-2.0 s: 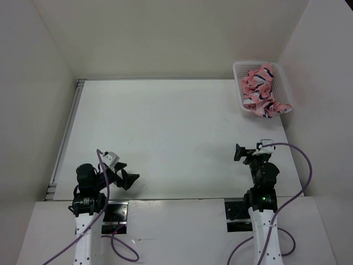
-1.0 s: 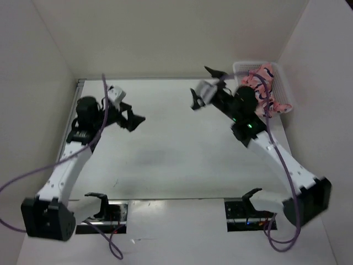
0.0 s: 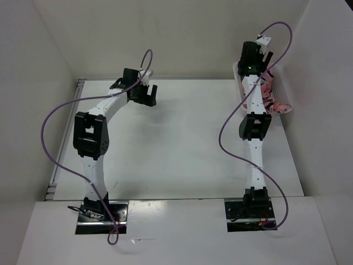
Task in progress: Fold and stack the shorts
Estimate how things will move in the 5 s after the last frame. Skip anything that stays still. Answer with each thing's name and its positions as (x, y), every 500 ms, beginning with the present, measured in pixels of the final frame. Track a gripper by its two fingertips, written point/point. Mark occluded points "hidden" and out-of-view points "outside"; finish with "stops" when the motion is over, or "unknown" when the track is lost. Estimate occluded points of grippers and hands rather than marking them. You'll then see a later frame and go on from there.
pink shark-print shorts: (262, 92) (262, 92) (262, 92) (262, 91) (260, 88) (254, 81) (230, 68) (188, 108) (169, 132) (159, 124) (140, 108)
robot's left gripper: (142, 100)/(156, 104) (146, 98)/(160, 103) (145, 99)/(159, 104) (145, 99)/(159, 104) (147, 94)/(161, 99) (149, 83)/(163, 89) (133, 68)/(150, 74) (113, 72)/(131, 76) (158, 137)/(170, 147) (152, 141)/(164, 151) (116, 109)/(132, 111)
robot's right gripper: (253, 59)/(266, 65) (256, 73)/(268, 78) (260, 77)/(260, 77) (250, 74)/(250, 74) (248, 62)/(248, 62) (252, 25)/(252, 25) outside (162, 57)/(180, 57) (200, 96)/(217, 96) (205, 97)/(222, 95) (200, 99)/(217, 98)

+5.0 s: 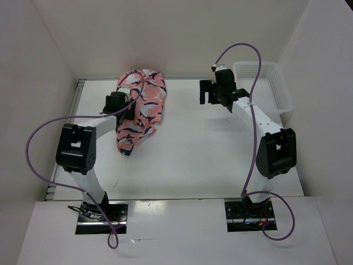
pink shark-print shorts: (140, 108) (139, 108) (137, 108) (138, 120) (141, 132) (141, 132) (145, 121) (158, 80) (172, 48) (174, 88) (173, 129)
robot's left gripper: (114, 111)/(131, 113) (157, 99)/(171, 106) (155, 120)/(164, 125) (146, 149)/(146, 149) (142, 162)/(142, 162) (143, 161)/(143, 161) (142, 161)/(142, 161) (109, 89)/(109, 89) (94, 36)/(94, 36) (118, 144)/(118, 144) (118, 146)/(118, 146)
robot's right gripper: (201, 99)/(218, 98) (197, 98)/(214, 97) (198, 97)/(215, 96) (198, 98)/(213, 97) (177, 112)/(190, 112) (172, 103)/(181, 104) (174, 110)/(174, 110) (195, 67)/(195, 67) (211, 13)/(211, 13) (211, 139)/(211, 139) (212, 140)/(212, 140)

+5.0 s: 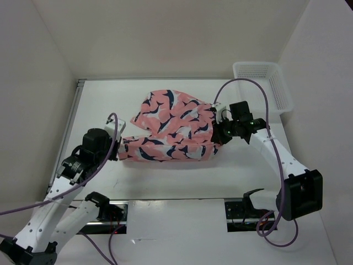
pink shark-print shorts: (173, 129) (176, 118) (180, 109) (182, 107) (183, 106) (184, 106) (177, 118) (171, 129) (168, 134) stops
robot's left gripper: (118, 146)/(118, 146) (140, 84)/(140, 84) (157, 68)/(157, 68) (155, 63)/(166, 65) (140, 73)/(155, 77) (137, 97)/(150, 99) (148, 109)/(148, 109) (133, 144)/(133, 144) (120, 118)/(130, 119) (128, 107)/(139, 108) (138, 112)/(143, 113)
robot's right gripper: (212, 140)/(212, 140) (221, 121)/(221, 121) (228, 111)/(228, 111) (229, 96)/(237, 98) (229, 90)/(238, 90) (204, 113)/(207, 112) (205, 118)/(207, 117) (192, 142)/(194, 141) (191, 105)/(195, 103) (207, 104)/(216, 103) (203, 114)/(211, 113)

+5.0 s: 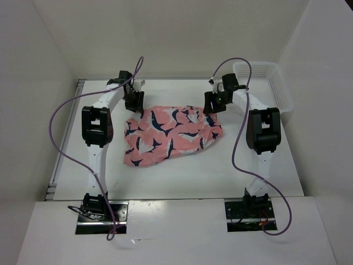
pink shark-print shorts: (168, 134) (168, 131) (165, 121) (161, 125) (159, 124) (158, 125) (162, 126) (169, 130) (175, 136) (180, 137) (184, 142)
robot's left gripper: (138, 112)/(143, 113) (142, 106)/(142, 106) (135, 98)/(135, 98) (128, 109)/(128, 109) (128, 110)/(128, 110) (128, 113)/(128, 113) (129, 113)/(129, 113) (137, 103)/(140, 104) (134, 126)/(141, 126) (150, 128)/(150, 128) (168, 155)/(172, 158)
robot's right gripper: (203, 114)/(211, 113) (210, 112)/(210, 112) (208, 98)/(208, 98) (202, 91)/(216, 90) (202, 108)/(216, 110) (200, 112)/(208, 115) (207, 112)/(207, 112) (221, 117)/(221, 117) (224, 124)/(224, 124) (224, 126)/(224, 126) (225, 128)/(225, 128)

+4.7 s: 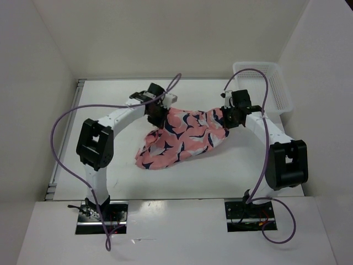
pink shark-print shorts: (182, 137) (185, 145) (186, 148) (186, 148) (184, 146) (178, 141) (178, 141) (178, 141) (179, 142) (180, 136) (181, 136)
robot's left gripper: (162, 128)/(162, 128) (167, 152)/(171, 157) (160, 125)/(168, 129) (167, 142)/(169, 143) (153, 118)/(153, 118) (149, 102)/(160, 108) (178, 131)/(188, 141) (181, 133)/(187, 139) (177, 126)/(177, 126) (147, 101)/(147, 101) (146, 108)/(155, 112)
robot's right gripper: (224, 126)/(224, 126) (226, 131)/(226, 131) (227, 134)/(227, 134) (227, 134)/(227, 134) (227, 134)/(227, 134) (226, 134)/(226, 134) (226, 134)/(226, 134) (226, 133)/(226, 133) (227, 133)/(227, 133) (229, 135)/(229, 135) (230, 135)/(230, 135)

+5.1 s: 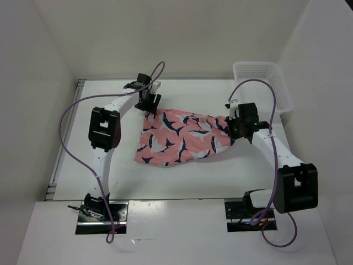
pink shark-print shorts: (181, 136) (182, 135) (183, 135) (183, 136) (185, 137) (186, 137) (187, 135) (182, 134) (179, 133) (175, 132) (170, 133)
robot's left gripper: (144, 110)/(155, 113) (163, 105)/(175, 111) (185, 125)/(194, 132) (174, 111)/(187, 119) (160, 123)/(173, 130) (147, 124)/(160, 130) (146, 124)/(159, 129) (145, 123)/(159, 129) (156, 106)/(169, 113) (178, 115)/(189, 122) (169, 117)/(181, 122)
robot's right gripper: (229, 134)/(229, 134) (227, 120)/(227, 120) (228, 119)/(228, 119) (228, 123)/(231, 123) (236, 138)/(248, 136) (232, 148)/(244, 143) (235, 141)/(235, 141) (227, 135)/(227, 135) (227, 121)/(227, 121) (208, 115)/(208, 115) (196, 115)/(196, 115)

